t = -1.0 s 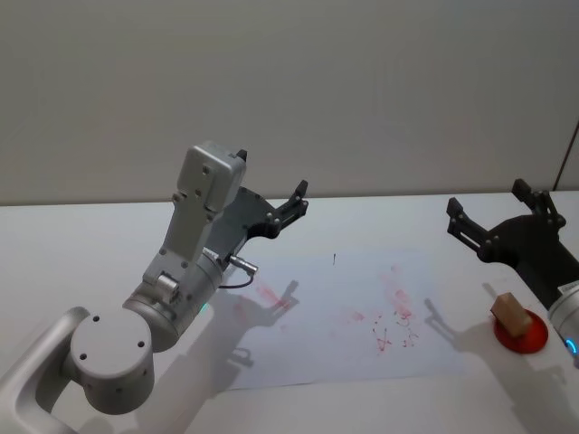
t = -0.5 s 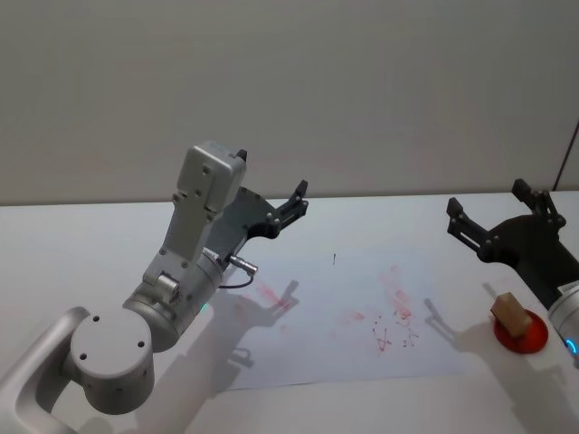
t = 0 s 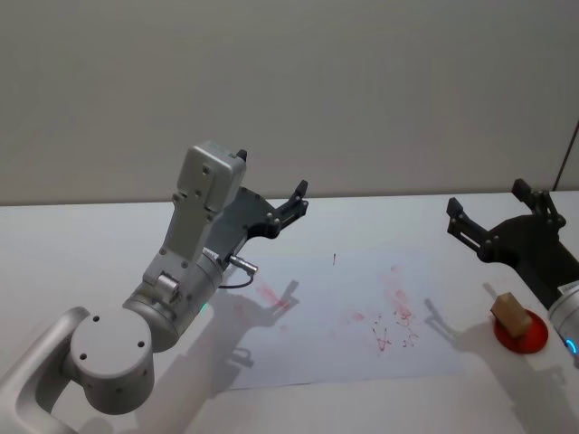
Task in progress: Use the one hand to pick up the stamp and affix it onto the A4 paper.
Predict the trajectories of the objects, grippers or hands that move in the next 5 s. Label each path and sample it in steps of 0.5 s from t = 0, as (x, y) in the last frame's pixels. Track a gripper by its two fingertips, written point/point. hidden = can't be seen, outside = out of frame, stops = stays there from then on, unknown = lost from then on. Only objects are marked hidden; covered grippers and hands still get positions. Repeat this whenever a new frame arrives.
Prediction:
wooden stamp: (511, 316) (511, 316) (511, 316) (511, 316) (511, 316) (511, 316) (511, 316) (511, 316) (517, 313) (508, 304) (480, 303)
robot's right gripper: (452, 207)/(513, 189) (452, 207)/(513, 189) (452, 207)/(513, 189) (471, 224)/(533, 205) (496, 267)/(556, 246) (490, 312)/(545, 287) (498, 326)/(552, 301) (500, 327)/(548, 305) (512, 322)/(535, 311) (512, 317)/(524, 311) (474, 303)/(486, 296)

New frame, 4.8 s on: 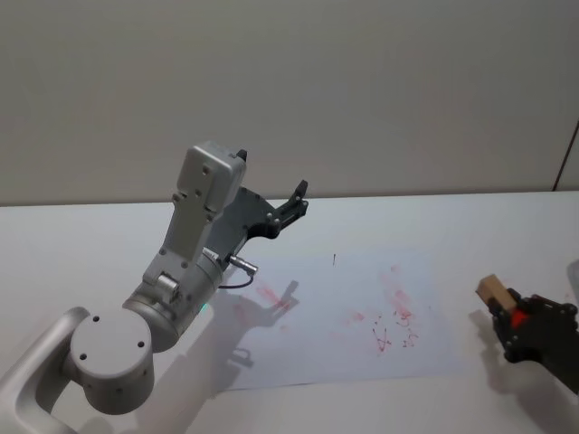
wooden stamp: (497, 297) (455, 312) (421, 326) (418, 333) (419, 326) (451, 298) (521, 254) (559, 275) (561, 292) (548, 306) (549, 318)
robot's right gripper: (493, 306)/(506, 300) (440, 314)/(451, 306) (420, 338)/(431, 329) (416, 344)/(426, 336) (416, 346)/(427, 339) (434, 295)/(446, 288) (518, 265)/(532, 260) (569, 289)/outside (558, 300)/(572, 295) (545, 315)/(558, 310) (530, 324)/(564, 309)

